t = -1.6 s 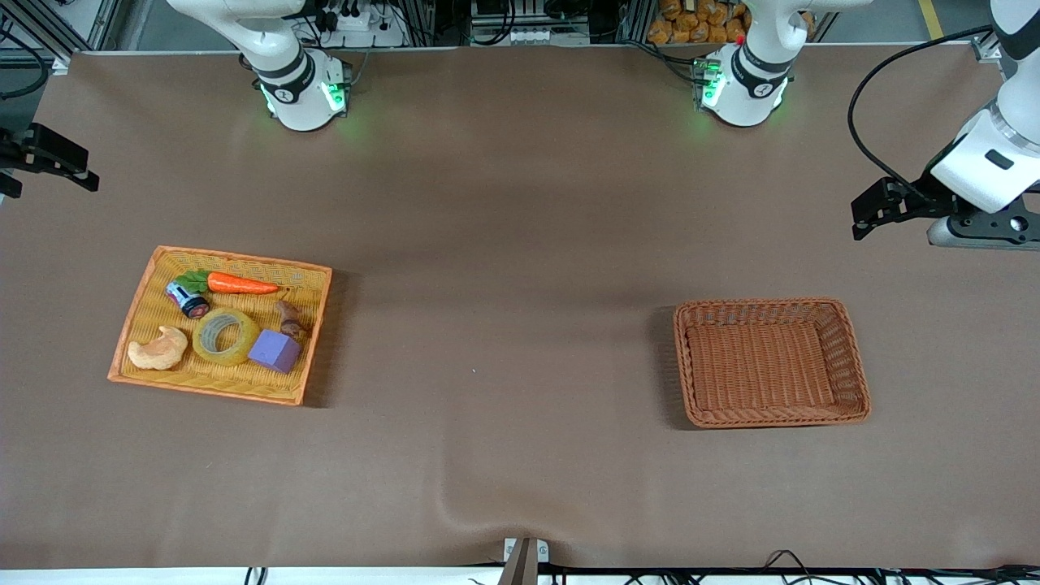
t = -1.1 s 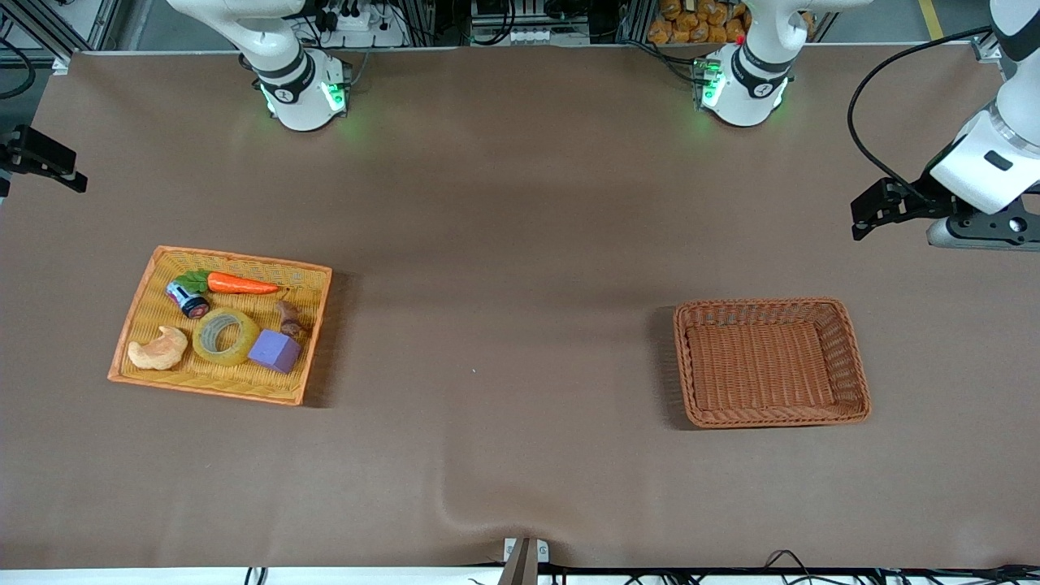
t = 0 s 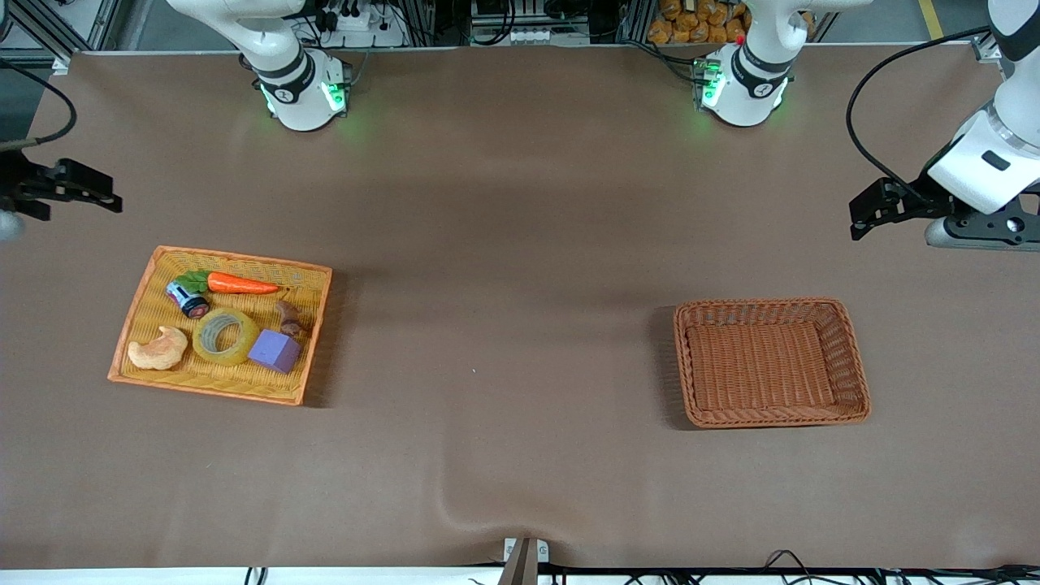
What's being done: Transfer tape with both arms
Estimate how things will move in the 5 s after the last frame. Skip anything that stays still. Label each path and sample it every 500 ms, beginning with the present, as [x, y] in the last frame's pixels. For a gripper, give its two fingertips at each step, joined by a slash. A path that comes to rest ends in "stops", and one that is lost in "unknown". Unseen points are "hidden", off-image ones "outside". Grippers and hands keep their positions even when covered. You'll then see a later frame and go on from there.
yellow tape roll: [226, 336] [226, 336] [226, 336] [226, 336] [224, 337] [218, 338] [212, 340] [227, 331] [371, 307] [477, 299] [499, 302]
robot's left gripper: [855, 236]/[924, 240] [850, 241]/[917, 245] [841, 252]/[906, 255] [838, 272]/[893, 272] [776, 281]/[826, 279] [748, 302]/[796, 297] [707, 320]/[755, 312] [703, 332]/[751, 323] [689, 330]/[737, 319] [672, 325]/[720, 314] [655, 313]/[704, 302]
robot's right gripper: [53, 214]/[119, 206] [97, 274]/[155, 259] [193, 302]/[240, 282] [203, 321]/[244, 296] [210, 332]/[249, 310] [221, 331]/[245, 318] [221, 328]/[230, 323] [214, 313]/[224, 308] [396, 283]/[408, 282] [499, 300]/[510, 301] [511, 297]/[522, 297]

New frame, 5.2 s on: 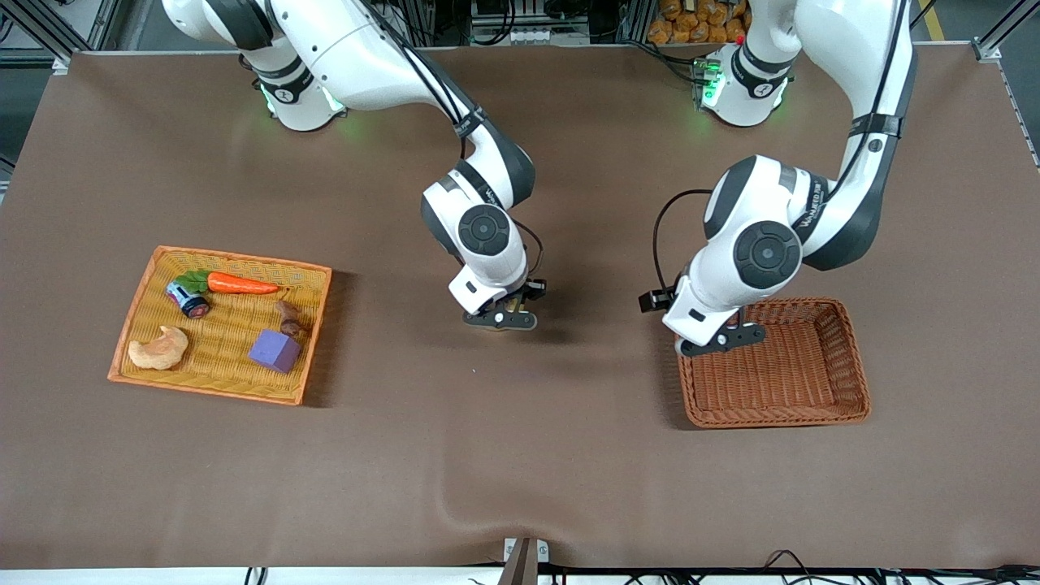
yellow tape roll: [499, 302] [496, 302] [496, 302] [496, 302] [496, 302] [496, 302] [493, 311] [530, 331] [708, 387] [776, 380] [752, 360]
robot's left gripper: [652, 305]/[700, 295] [629, 289]/[677, 278] [590, 291]/[634, 274] [516, 300]/[556, 282] [495, 294]/[534, 278] [506, 302]/[528, 292] [509, 303]/[518, 299] [549, 322]/[558, 315] [715, 373]/[721, 363] [781, 361]/[785, 350] [757, 343]/[760, 333]
robot's right gripper: [507, 299]/[521, 299] [462, 308]/[508, 314] [321, 259]/[377, 266] [144, 201]/[208, 202] [17, 186]/[85, 186] [11, 179]/[80, 180] [16, 176]/[84, 177] [16, 176]/[84, 177] [22, 175]/[90, 175] stops

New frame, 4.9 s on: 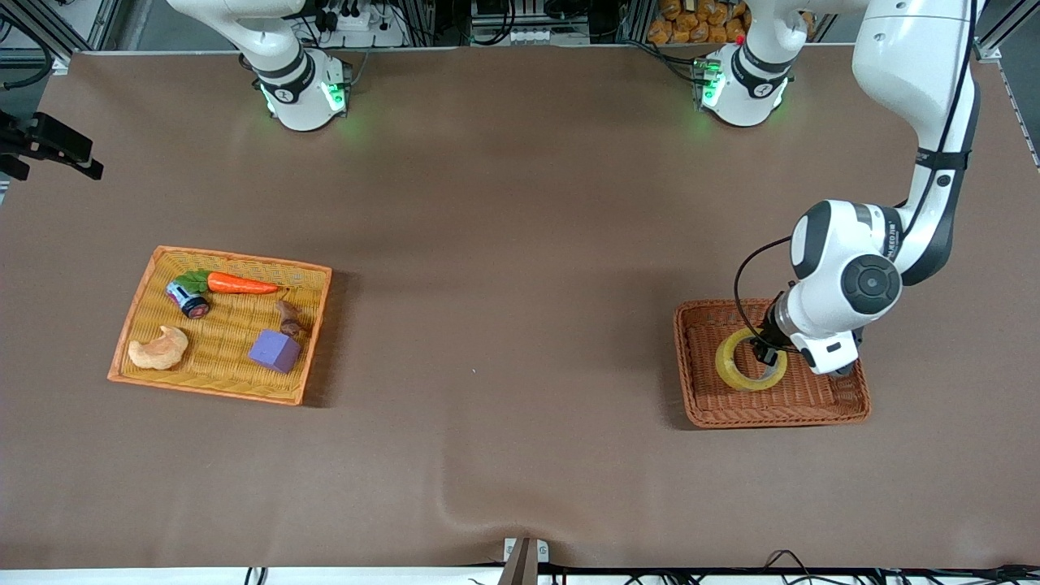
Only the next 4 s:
robot's left gripper: [756, 343]/[759, 333] [762, 346]/[764, 334] [777, 376]/[784, 333] [791, 366]/[817, 327] [836, 321]/[882, 295] [848, 263]/[907, 259] [874, 236]/[940, 234] stops
robot's right gripper: [30, 174]/[98, 173] [28, 174]/[99, 173] [29, 174]/[100, 175] [22, 180]/[90, 183] [40, 191]/[103, 194] [32, 193]/[95, 197] stops

